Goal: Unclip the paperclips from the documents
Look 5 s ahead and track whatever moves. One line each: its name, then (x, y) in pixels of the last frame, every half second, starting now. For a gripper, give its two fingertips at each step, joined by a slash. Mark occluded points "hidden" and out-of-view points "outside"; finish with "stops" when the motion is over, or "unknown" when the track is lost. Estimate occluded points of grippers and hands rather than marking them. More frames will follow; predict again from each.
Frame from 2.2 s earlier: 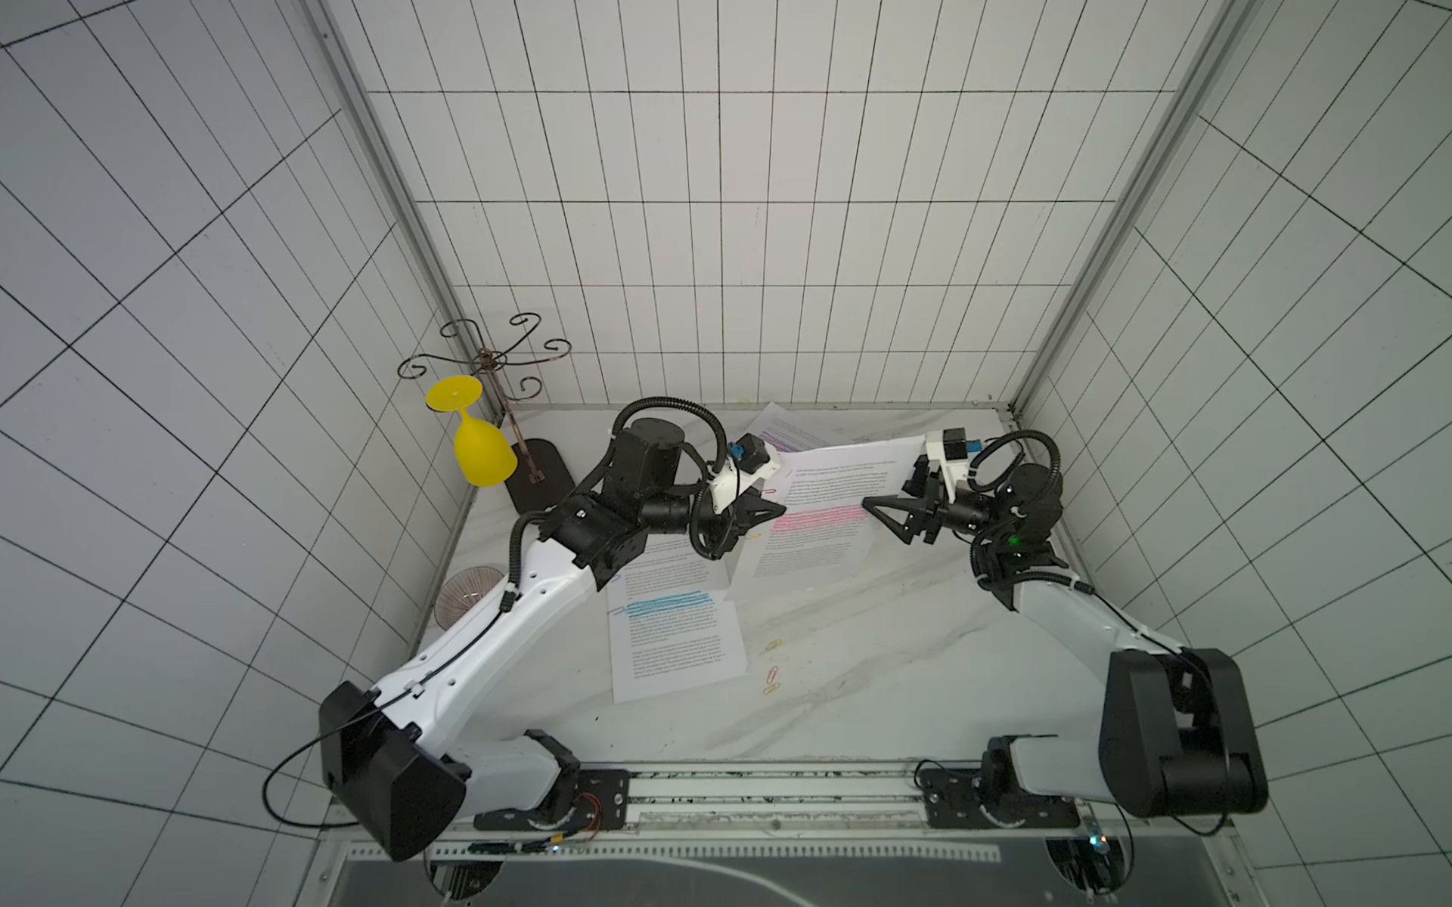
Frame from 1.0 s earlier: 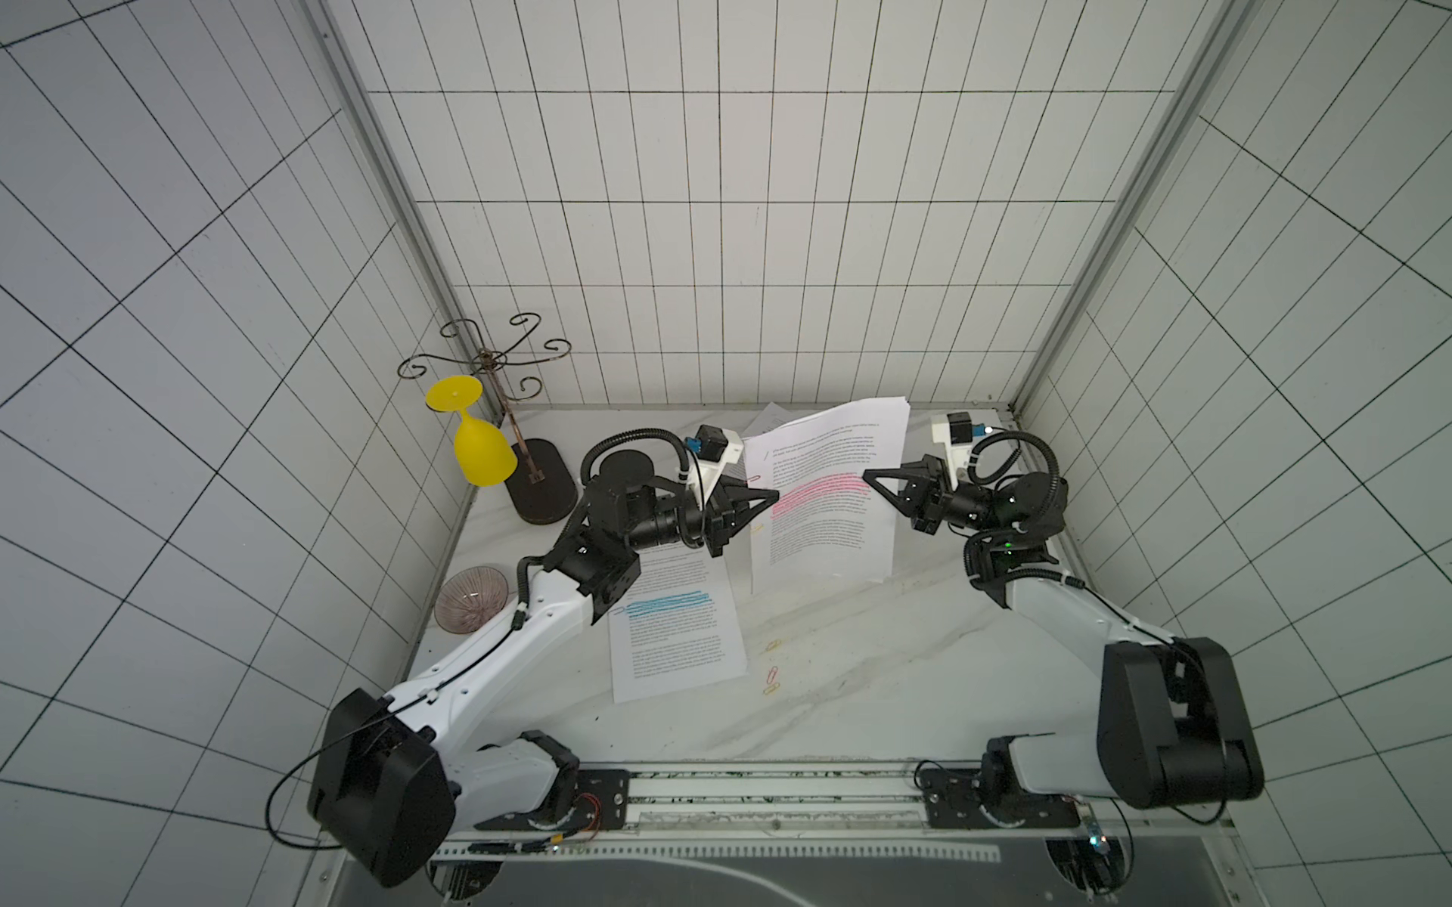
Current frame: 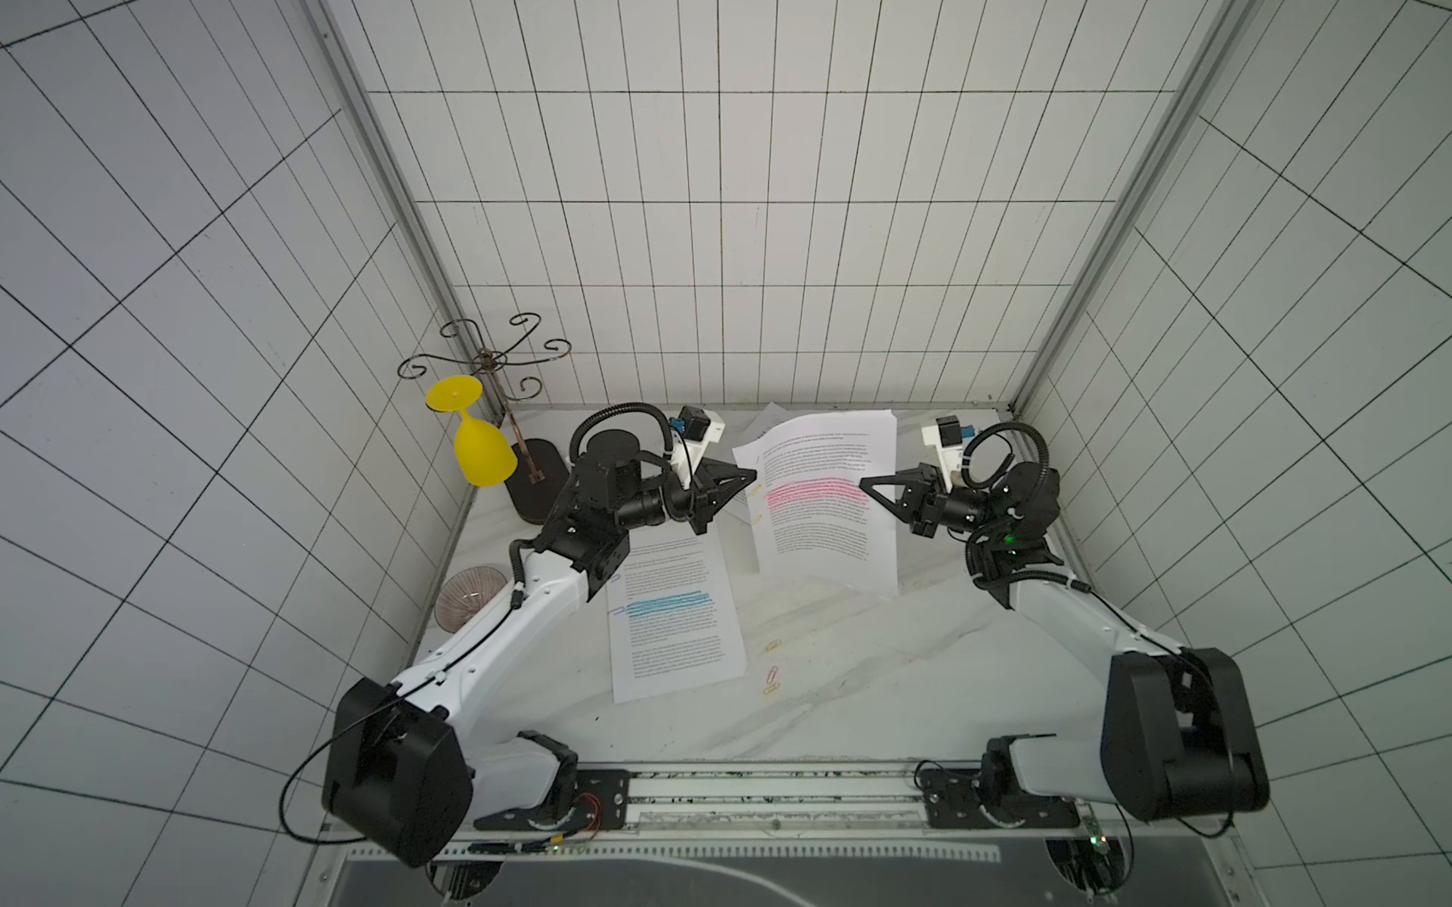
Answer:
pink-highlighted document: (821, 499) (827, 497) (876, 475) (887, 489) (881, 504) (864, 510) (832, 503) (828, 492) stops
red paperclip: (749, 474) (740, 472) (720, 482) (768, 631) (755, 642) stops
robot's left gripper: (755, 474)/(755, 475) (737, 469)/(737, 469) (722, 479)/(723, 480) (772, 632)/(773, 632) (755, 626)/(772, 635) (731, 546)/(755, 555) (745, 462)/(763, 471) (750, 467)/(767, 477) (757, 467)/(769, 474) (760, 458)/(760, 459) (758, 455)/(759, 457)
robot's right gripper: (860, 482)/(860, 481) (870, 472)/(870, 471) (889, 457)/(889, 457) (898, 467)/(900, 467) (890, 482)/(891, 482) (875, 488)/(876, 487) (856, 489)/(857, 489) (858, 480)/(857, 478) stops

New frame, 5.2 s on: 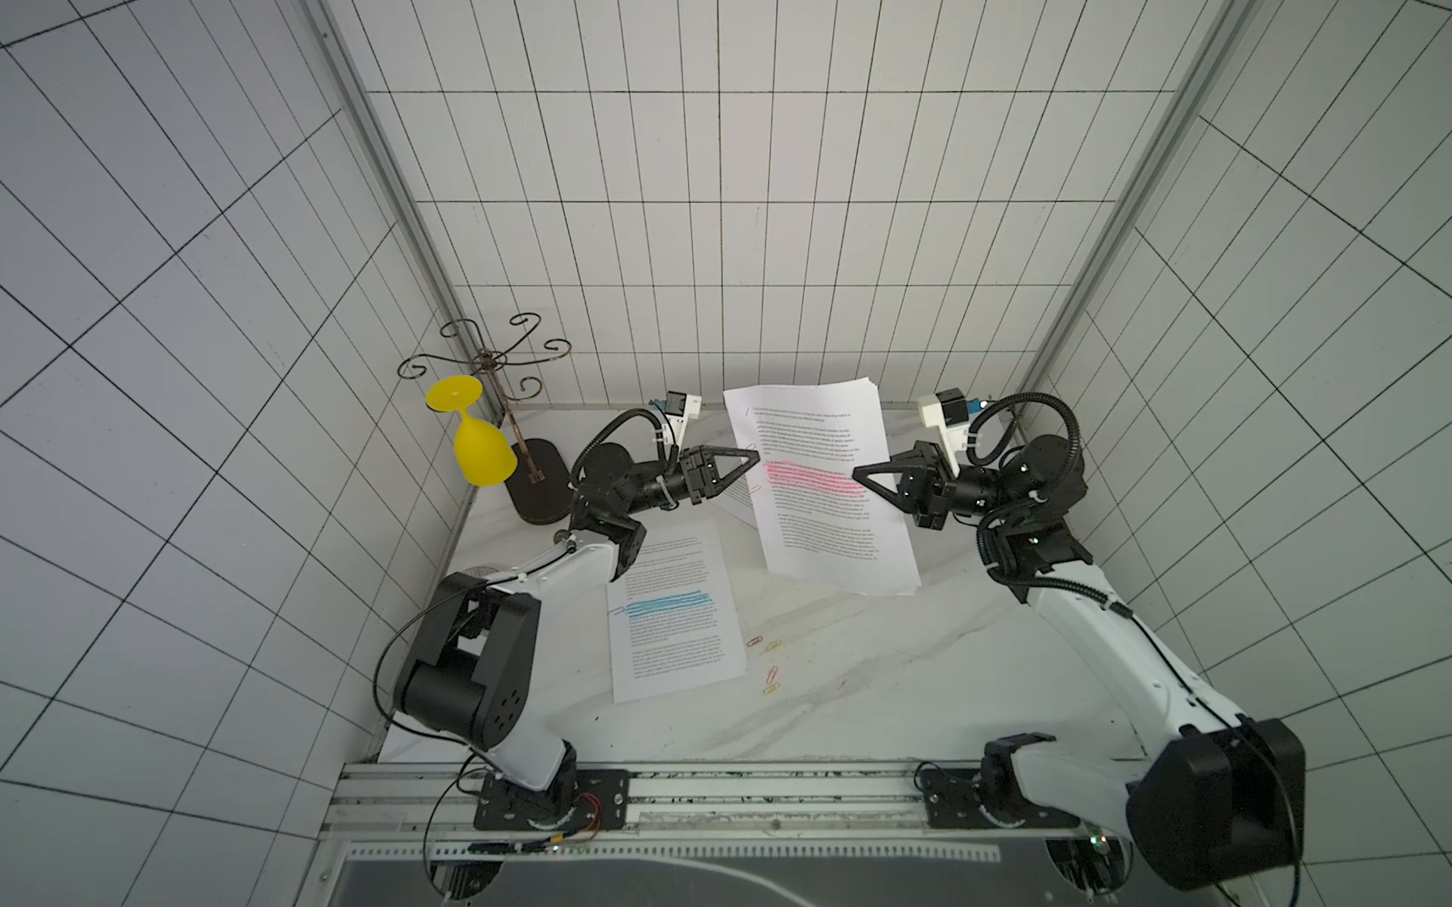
pink-highlighted document: (821, 483) (822, 485) (824, 485) (834, 480) (850, 470) (847, 471) (889, 484) (893, 491) (884, 494) (846, 485) (833, 480)
yellow paperclip: (749, 456) (750, 455) (749, 453) (744, 458) (740, 483) (764, 564) (771, 645) stops
robot's left gripper: (756, 455)/(758, 456) (751, 454)/(752, 455) (751, 452)/(751, 452) (751, 456)/(751, 456) (728, 474)/(728, 474) (756, 540)/(756, 540) (769, 653)/(769, 654) (757, 645)/(775, 656) (756, 556)/(776, 565) (753, 450)/(767, 455) (779, 457)/(782, 463)
robot's right gripper: (853, 471)/(853, 470) (853, 472)/(853, 471) (853, 473)/(853, 471) (864, 461)/(864, 460) (886, 449)/(886, 448) (886, 451)/(886, 450) (901, 464)/(903, 463) (906, 470)/(907, 469) (898, 475)/(899, 474) (885, 463)/(885, 461) (874, 461)/(874, 460)

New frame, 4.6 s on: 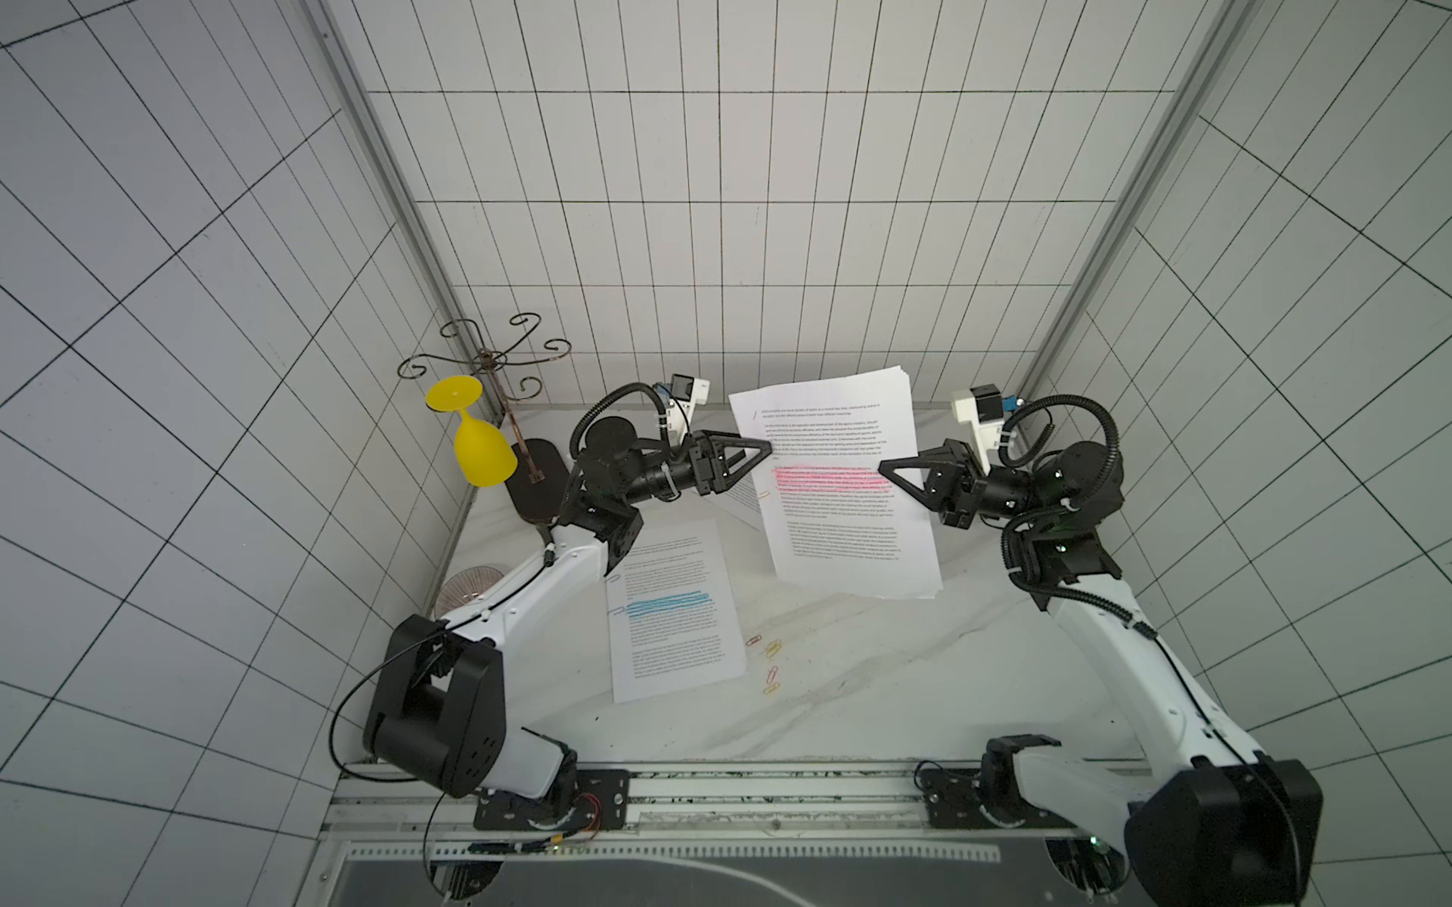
pink-highlighted document: (837, 483) (832, 479) (828, 477) (826, 480) (862, 474) (899, 468) (898, 476) (879, 498) (864, 545) (870, 558) (871, 560)
yellow paperclip: (760, 483) (757, 483) (756, 484) (759, 491) (760, 536) (763, 598) (778, 668) stops
robot's left gripper: (759, 441)/(770, 448) (779, 467)/(781, 471) (772, 482)/(773, 484) (768, 491)/(768, 491) (733, 496)/(733, 496) (776, 621)/(777, 621) (774, 665)/(782, 670) (768, 644)/(792, 660) (772, 623)/(791, 635) (704, 563)/(725, 566) (597, 545)/(624, 539)
robot's right gripper: (881, 464)/(880, 463) (874, 459)/(874, 458) (874, 452)/(874, 451) (876, 452)/(876, 452) (907, 446)/(908, 445) (911, 445)/(912, 445) (910, 452)/(911, 452) (898, 477)/(899, 477) (881, 508)/(882, 509) (900, 516)/(902, 517) (911, 488)/(949, 496)

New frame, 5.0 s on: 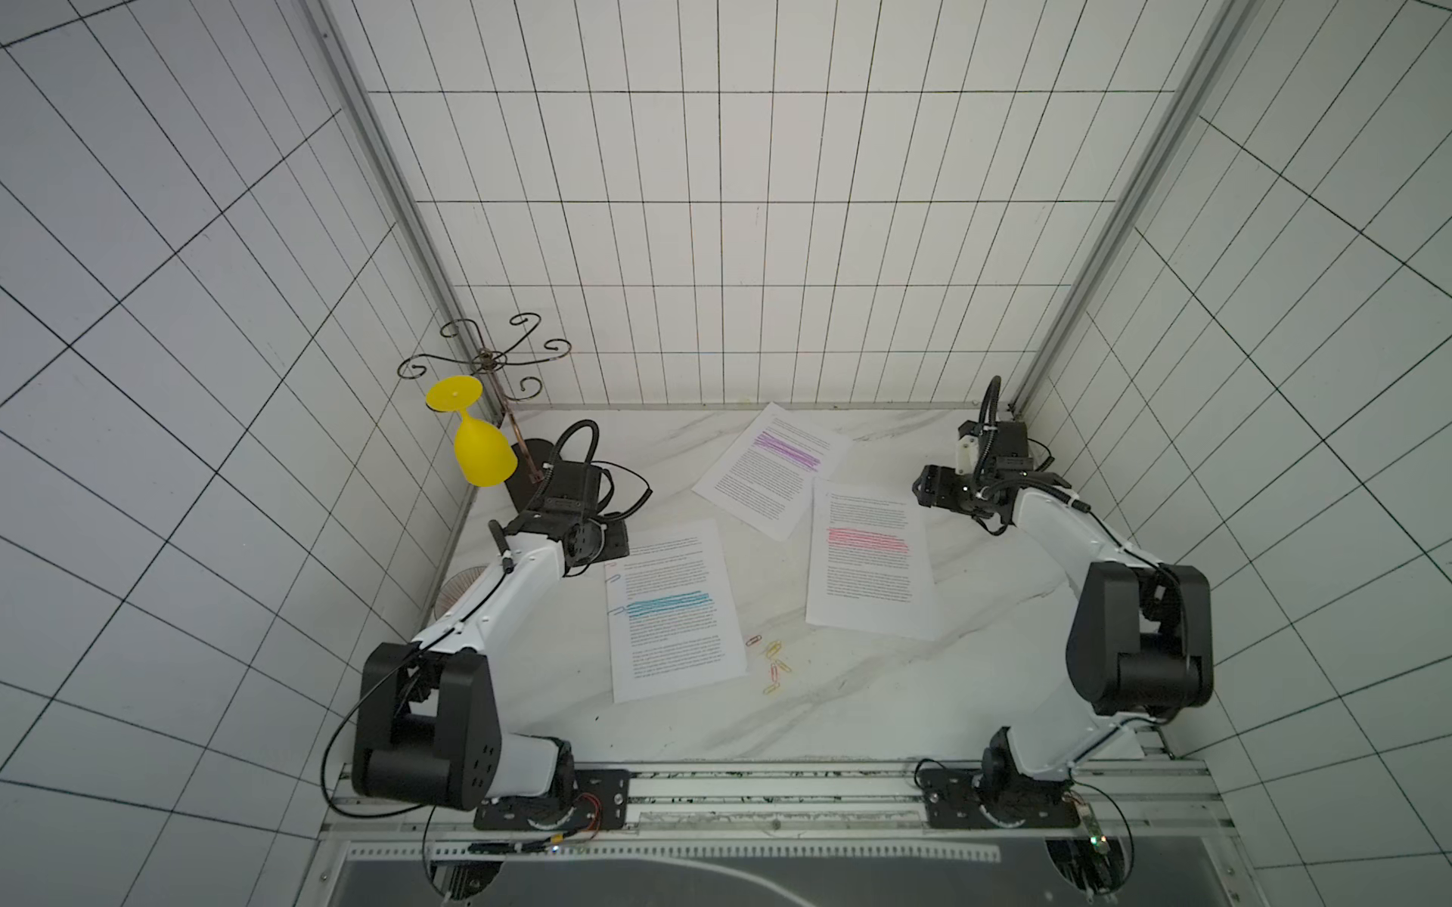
blue-highlighted document: (672, 610) (672, 610) (672, 610) (679, 610) (672, 607) (658, 592) (661, 557) (689, 529) (714, 513) (732, 495) (741, 482)
pink paperclip: (613, 576) (613, 576) (613, 576) (626, 578) (623, 570) (616, 553) (610, 535) hidden hidden (672, 456) (670, 451)
robot's left gripper: (597, 545)/(624, 539) (588, 556)/(616, 546) (602, 557)/(633, 543) (624, 557)/(646, 544) (633, 548)/(648, 539) (629, 544)/(630, 544) (641, 493)/(642, 493) (676, 478)/(676, 479) (705, 480)/(705, 481) (700, 465)/(700, 466) (699, 449)/(704, 454)
robot's right gripper: (911, 488)/(950, 496) (773, 545)/(803, 540) (727, 581)/(752, 577) (706, 581)/(728, 579) (697, 578)/(719, 576) (696, 572)/(718, 571) (724, 510)/(734, 492) (756, 490)/(761, 465) (769, 489)/(768, 462) (776, 481)/(771, 465) (777, 471)/(776, 470)

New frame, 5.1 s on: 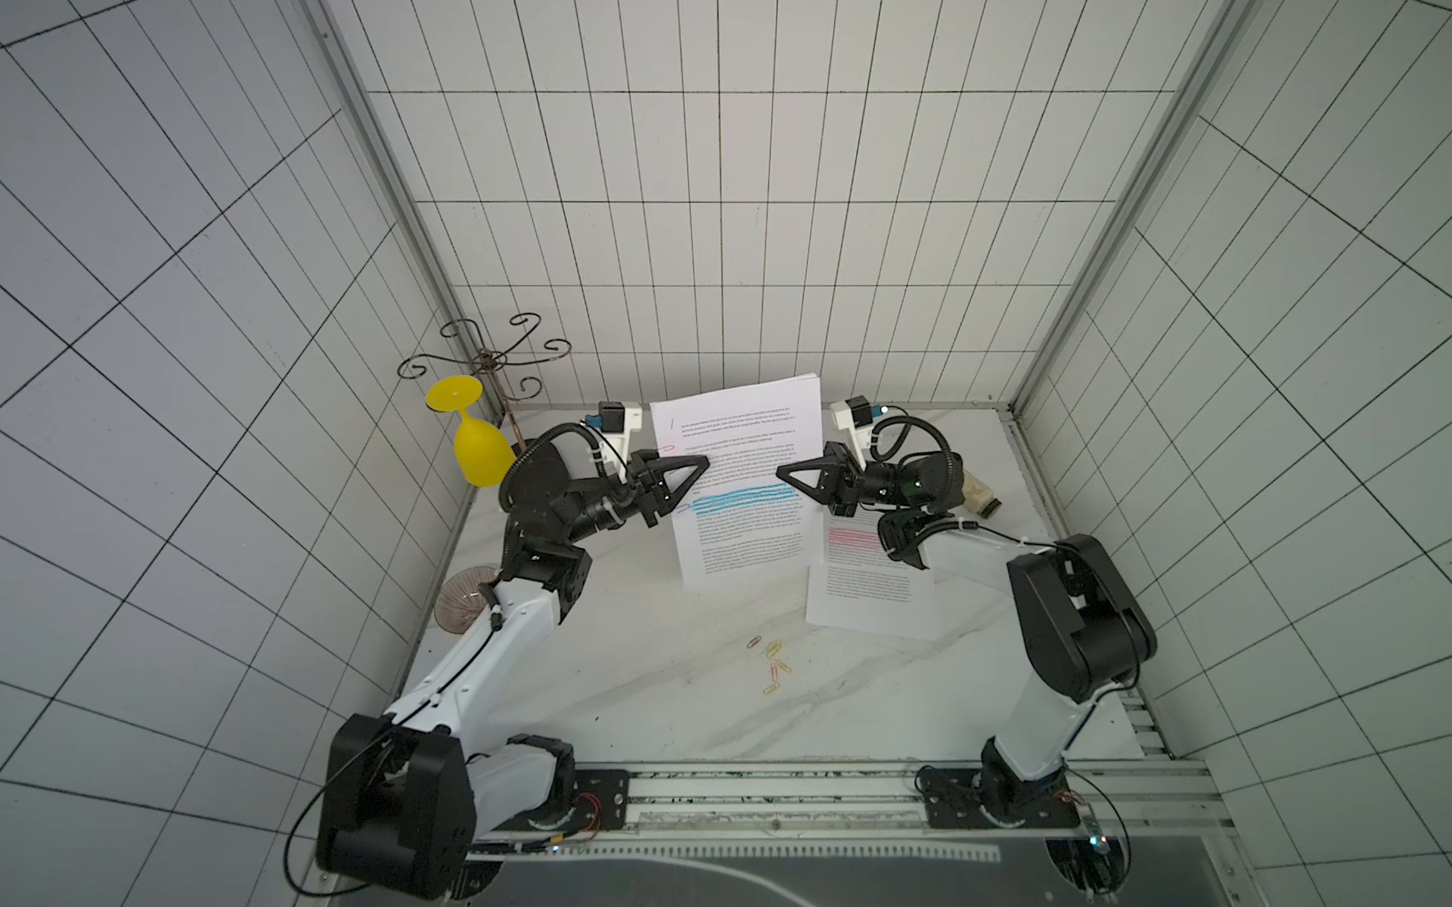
blue-highlighted document: (742, 481) (746, 478) (749, 488) (814, 453) (827, 472) (835, 499) (833, 502) (803, 483) (787, 476) stops
pink paperclip: (669, 449) (676, 444) (678, 449) (656, 449) (725, 568) (744, 673) stops
blue paperclip: hidden (676, 460) (678, 469) (751, 417) (776, 439) (785, 478) (784, 481) (746, 458) (727, 443) stops
robot's left gripper: (700, 453)/(706, 460) (681, 440)/(686, 444) (684, 447)/(684, 447) (656, 447)/(656, 448) (736, 599)/(737, 599) (734, 668)/(747, 671) (723, 619)/(746, 624) (721, 452)/(739, 449) (726, 439)/(732, 436) (730, 454)/(735, 448) (732, 454)/(732, 450)
robot's right gripper: (779, 469)/(779, 467) (786, 467)/(785, 466) (787, 473)/(787, 472) (840, 446)/(840, 446) (839, 457)/(839, 457) (843, 480)/(844, 480) (838, 488)/(839, 488) (812, 458)/(812, 457) (799, 464)/(799, 463) (798, 468)/(798, 467) (814, 457)/(813, 456)

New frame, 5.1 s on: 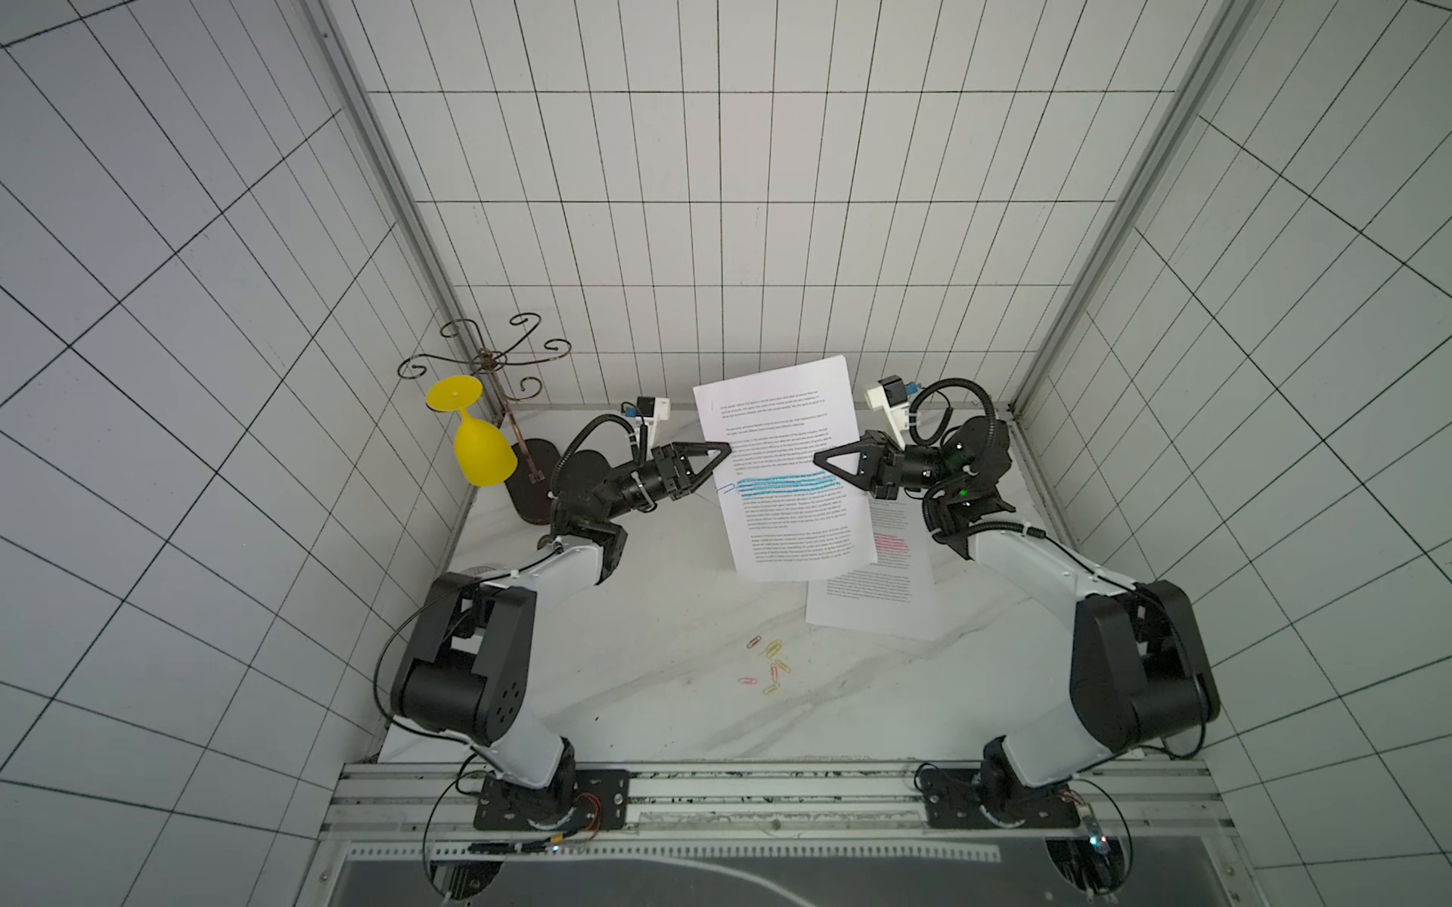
blue-highlighted document: (787, 469) (787, 476) (786, 488) (805, 489) (849, 470) (851, 460) (860, 474) (853, 490) (799, 486) (791, 480) (787, 481)
blue paperclip: (719, 449) (719, 449) (718, 451) (715, 463) (703, 481) (712, 540) (719, 653) (710, 662) stops
robot's left gripper: (729, 452)/(730, 448) (726, 453)/(727, 450) (724, 450)/(725, 449) (725, 461)/(725, 461) (711, 475)/(712, 475) (712, 540)/(712, 540) (718, 652)/(726, 652) (709, 593)/(734, 593) (728, 464)/(739, 461) (736, 484)/(746, 484) (741, 502)/(744, 502)
robot's right gripper: (816, 456)/(815, 455) (814, 461)/(813, 460) (812, 467)/(812, 466) (819, 467)/(819, 467) (842, 453)/(842, 453) (861, 439)/(861, 439) (860, 453)/(860, 453) (841, 470)/(841, 470) (815, 459)/(815, 458) (810, 471)/(809, 470) (806, 467)/(806, 466)

